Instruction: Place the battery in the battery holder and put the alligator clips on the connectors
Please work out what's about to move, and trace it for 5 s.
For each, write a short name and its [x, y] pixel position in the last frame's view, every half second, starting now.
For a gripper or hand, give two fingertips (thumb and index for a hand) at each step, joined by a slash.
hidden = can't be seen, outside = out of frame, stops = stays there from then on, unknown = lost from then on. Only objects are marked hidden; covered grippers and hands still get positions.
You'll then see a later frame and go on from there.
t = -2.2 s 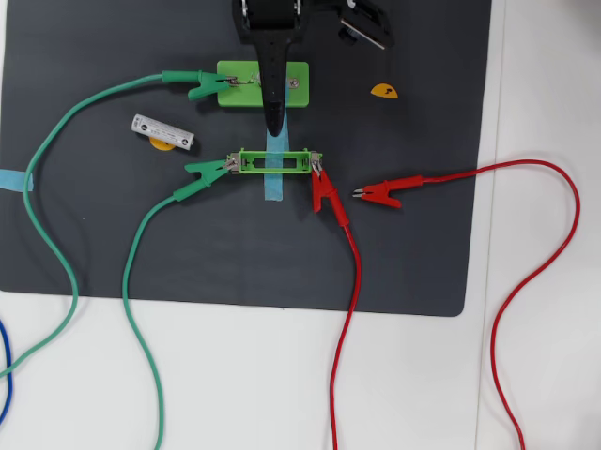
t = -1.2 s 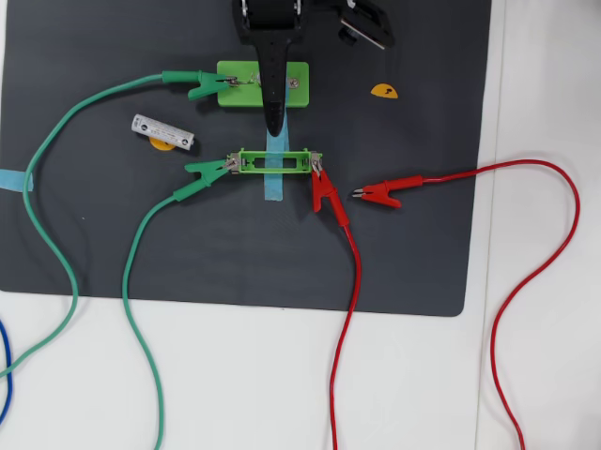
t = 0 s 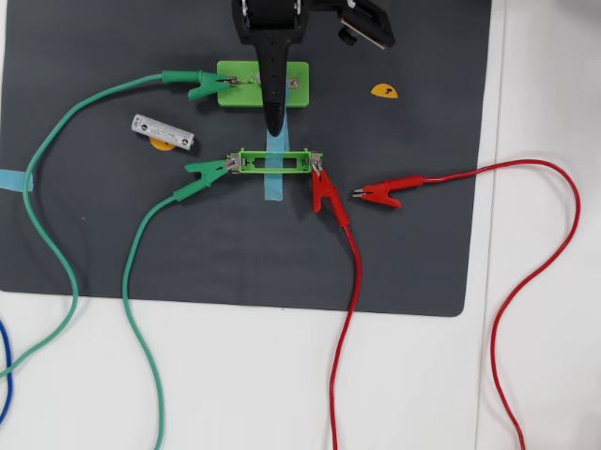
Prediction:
black robot gripper: [274, 136]/[274, 131] [274, 136]/[274, 131] [274, 136]/[274, 131] [211, 167]/[213, 157] [148, 198]/[152, 184] [150, 192]/[158, 163] [151, 187]/[163, 142] [148, 180]/[162, 135] [145, 174]/[161, 128] [145, 164]/[161, 124] [151, 149]/[161, 123]
human hand: outside outside outside outside outside outside [599, 164]/[597, 194] [595, 162]/[588, 190] [590, 159]/[579, 185] [587, 153]/[576, 177] [588, 143]/[581, 162]

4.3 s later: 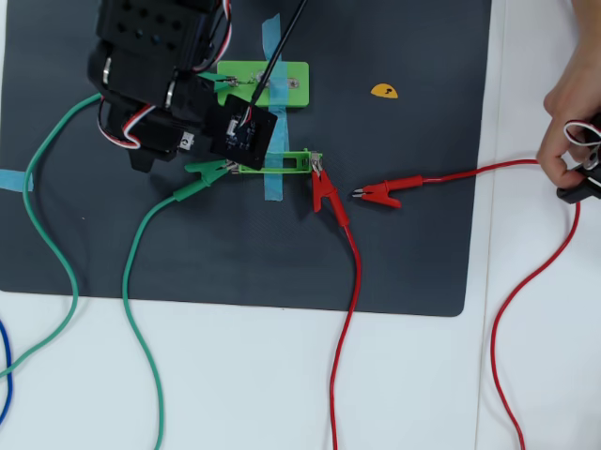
white AA battery: [162, 132] hidden hidden [177, 138] [254, 150] [290, 158] [281, 161] stops
black robot gripper: [143, 170]/[161, 124] [149, 155]/[161, 123] [155, 140]/[161, 123] [167, 147]/[173, 129] [248, 160]/[251, 141] [285, 169]/[286, 150] [275, 172]/[276, 153] stops
human hand: [587, 157]/[574, 183] [588, 147]/[579, 168] [589, 137]/[584, 153] outside outside outside outside outside outside outside outside

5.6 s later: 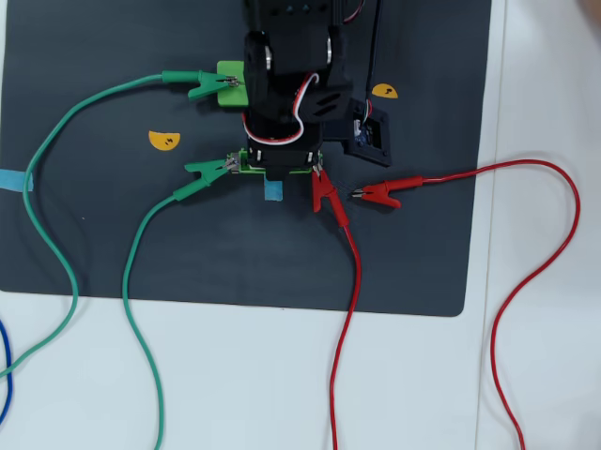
black robot gripper: [276, 177]/[277, 155] [276, 175]/[277, 156] [276, 173]/[277, 156] [290, 169]/[290, 158] [290, 169]/[290, 160] [293, 169]/[293, 161] [282, 165]/[282, 156] [434, 157]/[429, 148] [424, 229]/[417, 202] [413, 240]/[408, 192] [402, 239]/[398, 187]

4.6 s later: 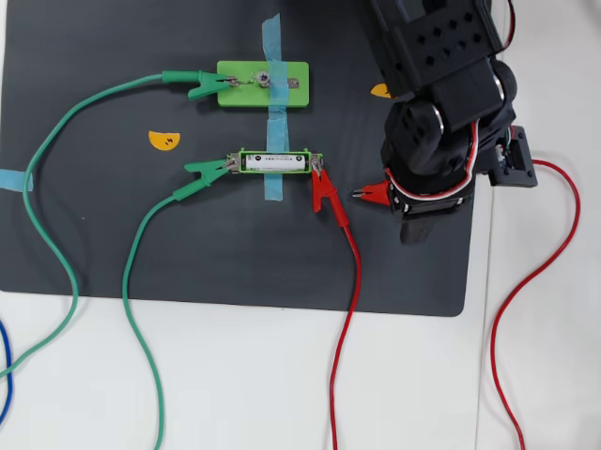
red alligator clip: [388, 191] [388, 191] [388, 191] [388, 191] [388, 191] [388, 191] [388, 191] [388, 191] [388, 189] [387, 184] [378, 173]
black robot gripper: [411, 243]/[406, 190] [399, 238]/[396, 186] [391, 233]/[389, 182] [396, 230]/[397, 181] [399, 227]/[402, 179] [395, 229]/[399, 179] [395, 230]/[398, 180] [393, 230]/[397, 180] [393, 220]/[396, 179] [392, 196]/[394, 176] [385, 185]/[385, 165]

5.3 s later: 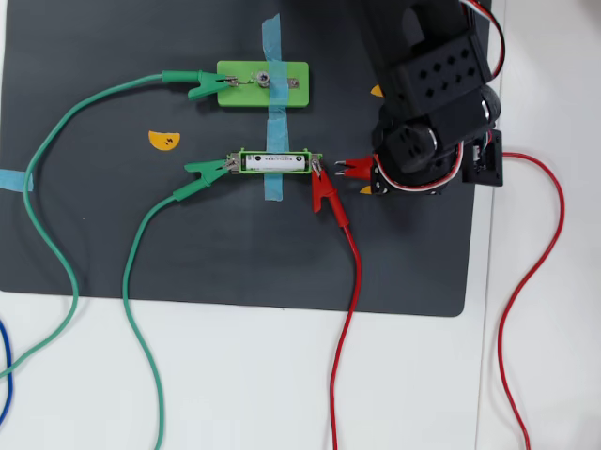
red alligator clip: [372, 167] [374, 140] [338, 120] [329, 124] [321, 117] [323, 114] [326, 111] [326, 109] [323, 106] [321, 102] [320, 101]
black robot gripper: [380, 178]/[380, 158] [379, 152]/[385, 133] [340, 132]/[351, 116] [331, 135]/[343, 119] [323, 129]/[335, 112] [325, 126]/[337, 109] [327, 123]/[339, 107] [327, 121]/[339, 104] [323, 119]/[336, 101] [315, 125]/[332, 97] [312, 128]/[332, 95]

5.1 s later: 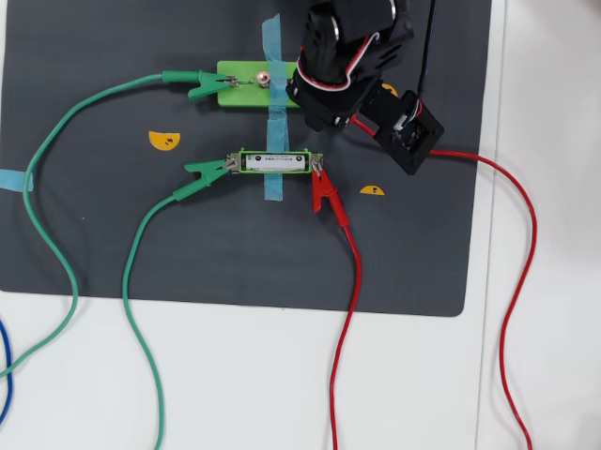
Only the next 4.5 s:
black robot gripper: [312, 127]/[332, 95] [325, 123]/[334, 88] [330, 133]/[337, 96] [335, 144]/[340, 104] [342, 143]/[341, 126] [307, 139]/[307, 128] [272, 135]/[272, 129] [263, 133]/[263, 128] stops

